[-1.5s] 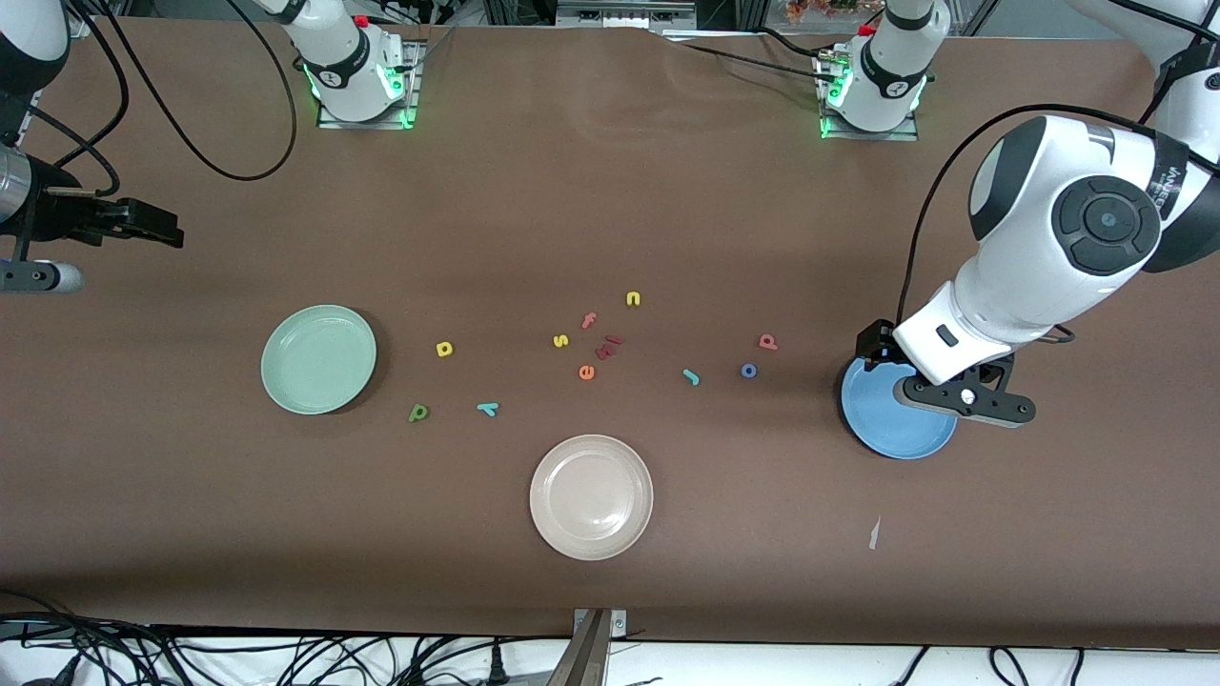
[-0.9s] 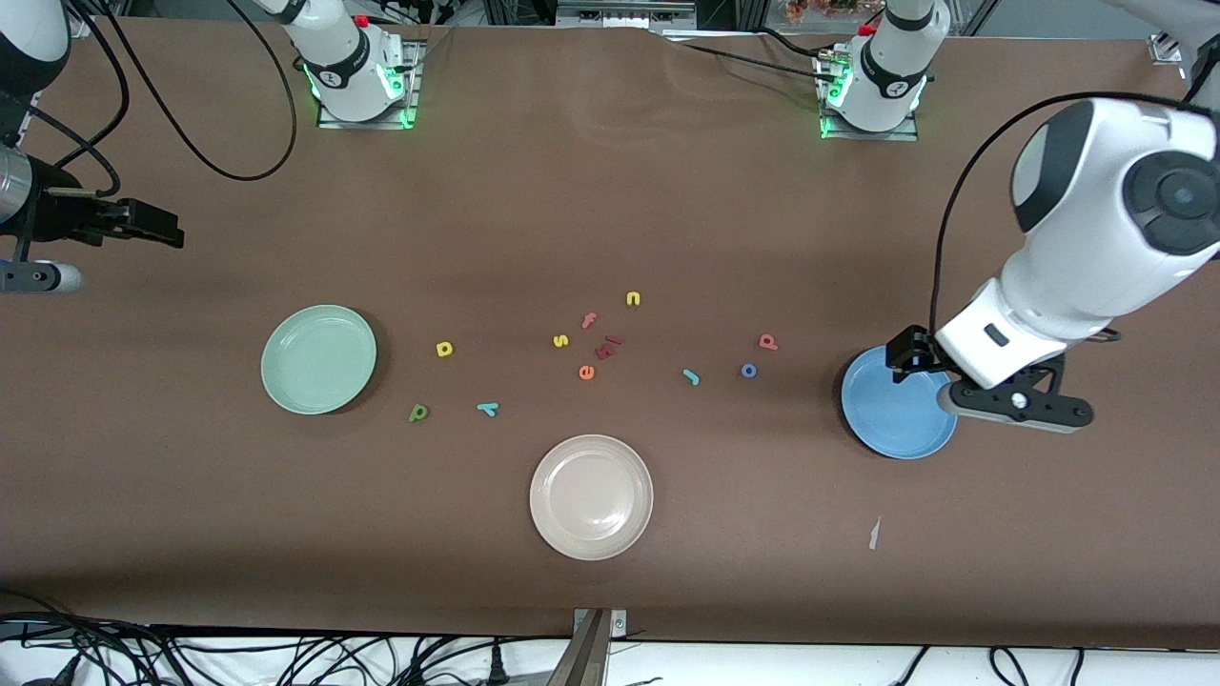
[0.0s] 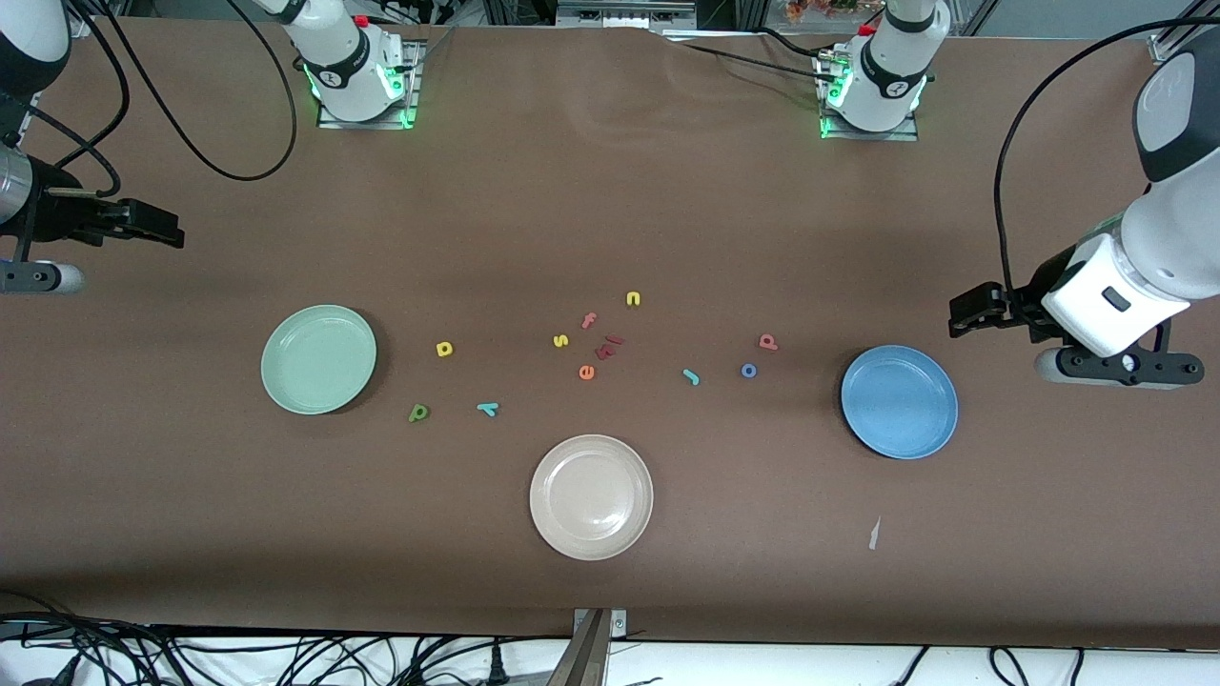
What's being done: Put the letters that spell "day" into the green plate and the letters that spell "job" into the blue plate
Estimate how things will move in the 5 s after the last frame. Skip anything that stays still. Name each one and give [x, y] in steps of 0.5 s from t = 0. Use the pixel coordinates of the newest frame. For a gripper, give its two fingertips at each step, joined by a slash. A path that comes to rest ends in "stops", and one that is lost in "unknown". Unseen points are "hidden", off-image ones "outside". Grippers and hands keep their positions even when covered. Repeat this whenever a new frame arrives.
robot's left gripper: [953, 328]/[1027, 333] [963, 310]/[1036, 316] [977, 276]/[1052, 283] [976, 270]/[1050, 277] stops

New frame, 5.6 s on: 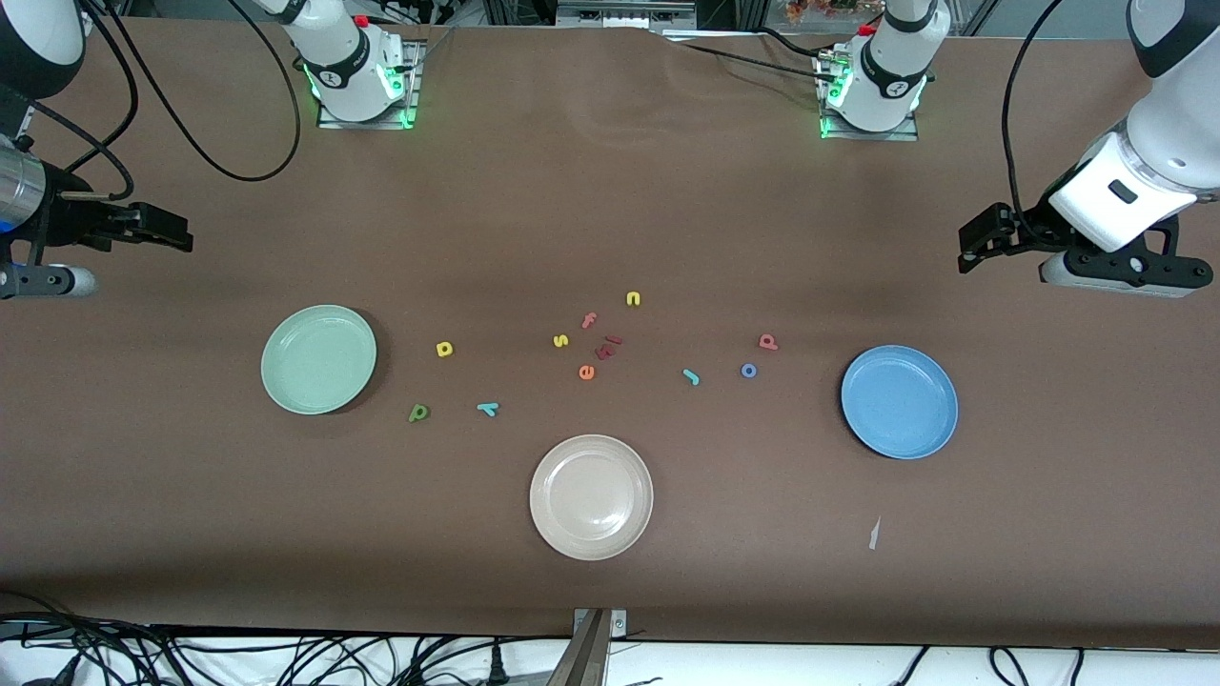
robot's right gripper: [114, 245]/[188, 245] [133, 255]/[206, 255] [225, 289]/[294, 291] [303, 322]/[367, 319] [358, 339]/[415, 333] [390, 345]/[442, 332] [412, 363]/[460, 345] [419, 367]/[464, 347] [426, 364]/[462, 348] stops

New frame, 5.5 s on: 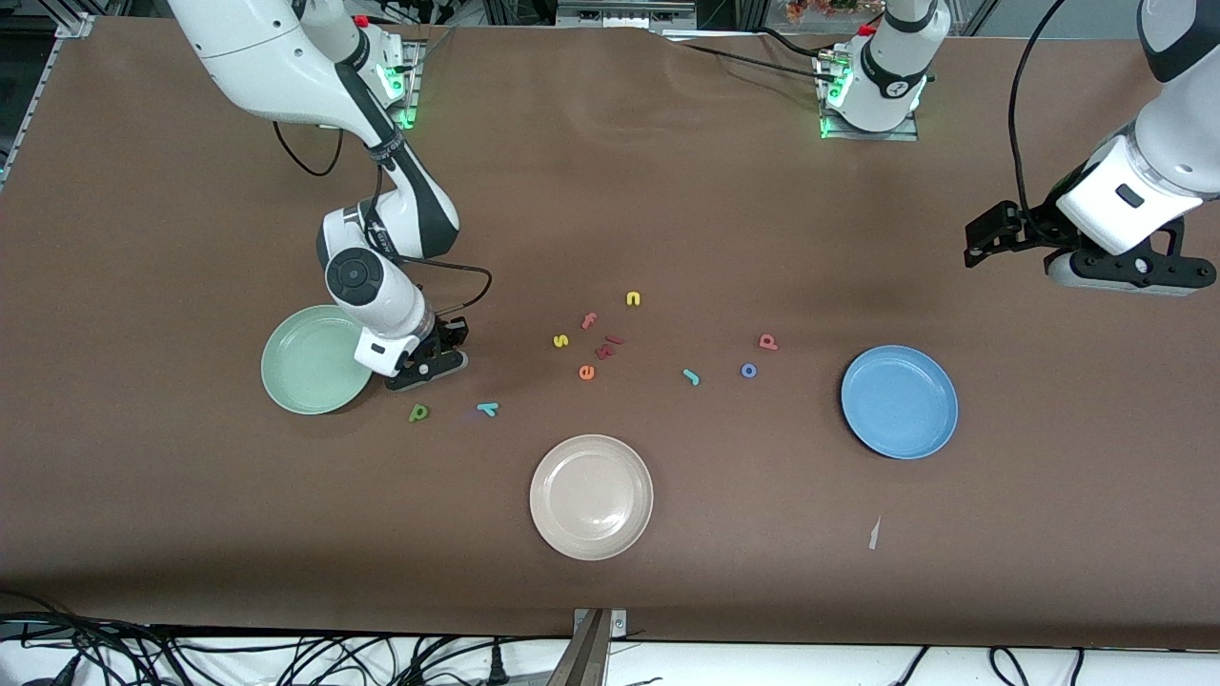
yellow letter d: [444, 349] [423, 350] [368, 353] [335, 353] [332, 351] hidden hidden [349, 366] stops
robot's left gripper: [969, 259]/[1041, 267] [937, 270]/[1006, 279] [855, 297]/[916, 311] [773, 334]/[826, 353] [723, 357]/[767, 378] [726, 365]/[765, 384] [729, 363]/[761, 379] [736, 366]/[749, 372] [760, 373]/[774, 380] [860, 395]/[873, 404] [862, 393]/[883, 410]
robot's right gripper: [436, 357]/[451, 351] [433, 355]/[447, 350] [361, 360]/[377, 355] [319, 356]/[335, 352] [306, 354]/[338, 348] [327, 361]/[381, 347] [396, 386]/[447, 365] [438, 405]/[484, 374] [454, 421]/[490, 382] [469, 425]/[499, 383] [472, 423]/[499, 383]

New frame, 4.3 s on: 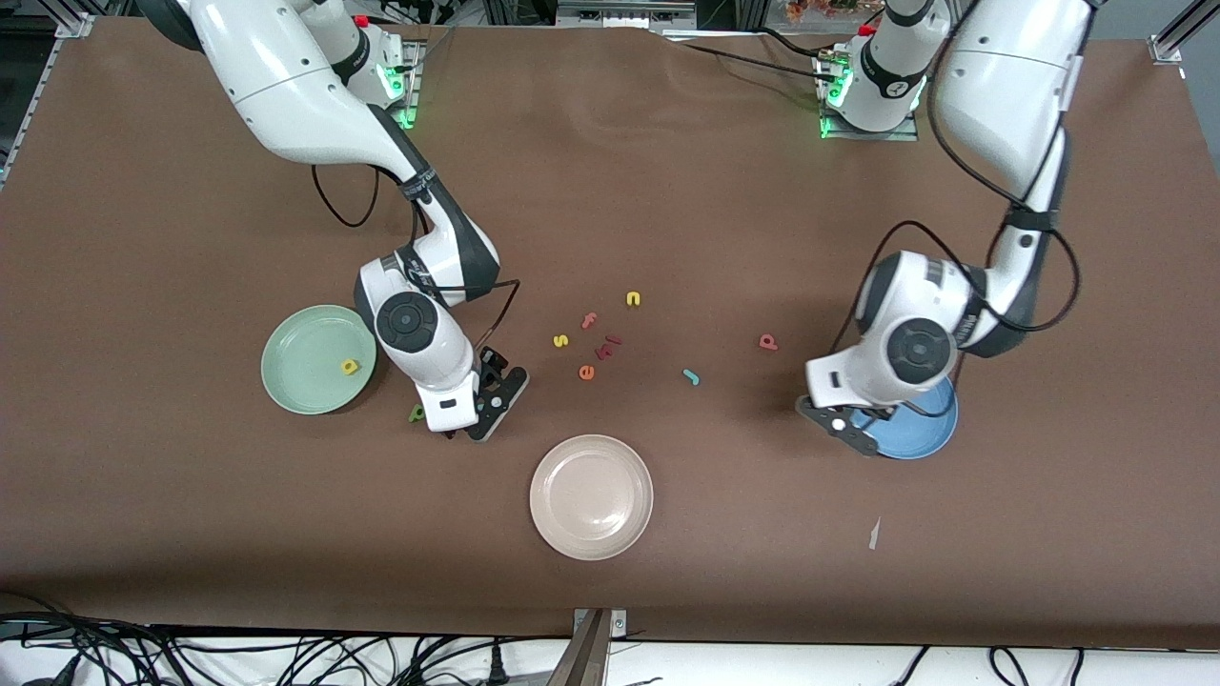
robot's left gripper: [832, 391]/[846, 400] [871, 397]/[884, 407] [824, 380]/[867, 410] [764, 357]/[811, 378] [733, 336]/[777, 354] [745, 337]/[784, 355] [748, 337]/[782, 353] [756, 339]/[774, 347] [767, 346]/[785, 355] [864, 377]/[882, 389] [887, 381]/[912, 398]
robot's right gripper: [465, 427]/[496, 385] [470, 424]/[499, 383] [479, 424]/[501, 392] [484, 425]/[504, 396] [479, 426]/[500, 397] [482, 423]/[497, 401] [486, 418]/[494, 406] [483, 418]/[492, 406] [421, 397]/[431, 385] [352, 379]/[363, 368] [314, 365]/[325, 356]

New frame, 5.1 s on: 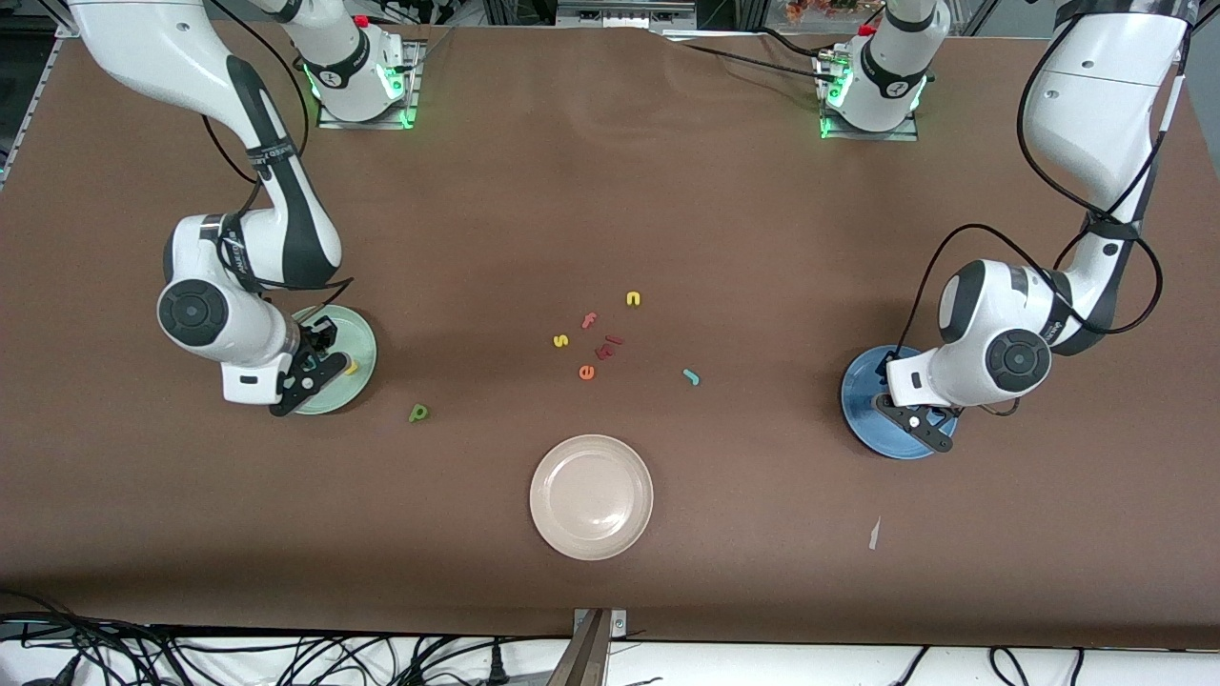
robot's left gripper: [884, 380]/[912, 400] [833, 377]/[877, 413] [739, 371]/[794, 386] [669, 381]/[717, 364] [669, 388]/[714, 367] [674, 386]/[712, 366] [681, 382]/[704, 369] [687, 378]/[693, 375] [715, 382]/[722, 379] [810, 390]/[819, 390] [889, 407]/[897, 409]
robot's right gripper: [311, 364]/[322, 355] [295, 366]/[331, 341] [306, 374]/[358, 351] [345, 370]/[399, 370] [355, 367]/[408, 375] [349, 373]/[402, 382] [349, 380]/[402, 388] [360, 389]/[412, 397] [378, 397]/[428, 411] [385, 398]/[433, 414] [392, 395]/[439, 411]

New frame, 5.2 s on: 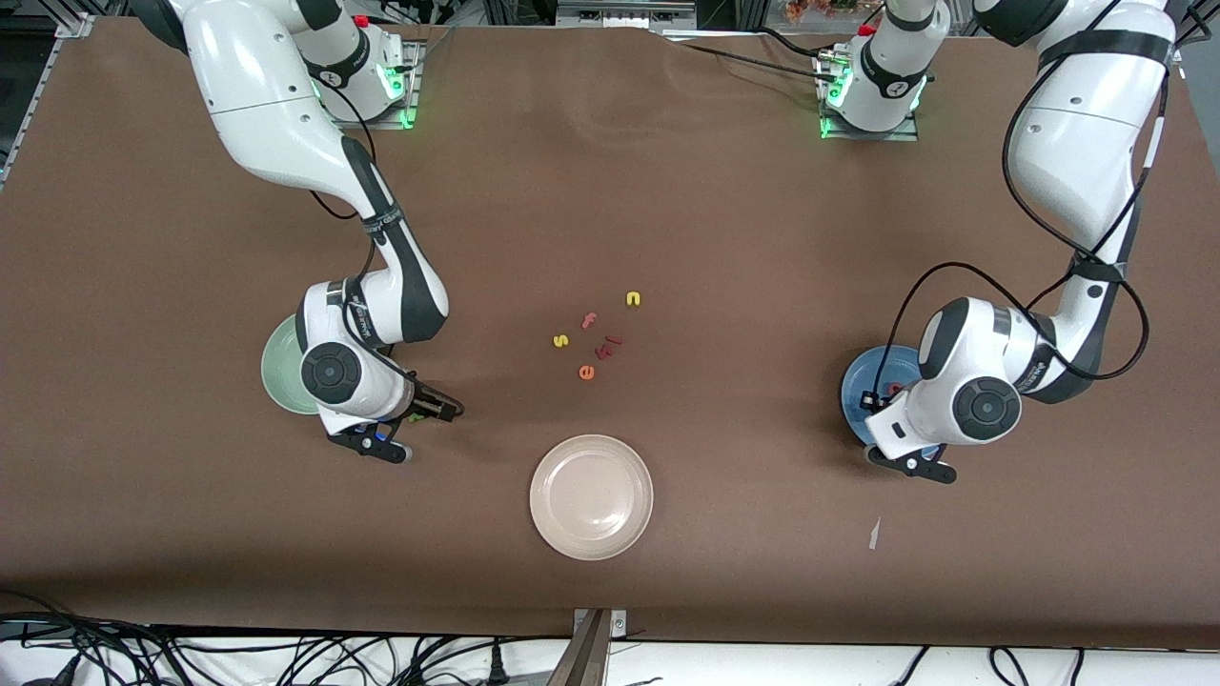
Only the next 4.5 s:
robot's left gripper: [880, 408]/[894, 412] [860, 408]/[908, 424] [873, 385]/[936, 407] [923, 356]/[988, 373] [965, 321]/[1041, 334] [993, 246]/[1070, 255] [1004, 225]/[1081, 233] [1002, 217]/[1080, 225] stops
robot's right gripper: [397, 396]/[442, 412] [401, 399]/[440, 413] [399, 405]/[435, 417] [404, 407]/[431, 416] [413, 412]/[430, 418] [415, 414]/[429, 418] [412, 412]/[426, 416] [352, 390]/[367, 393] [321, 371]/[338, 375] [294, 367]/[346, 379]

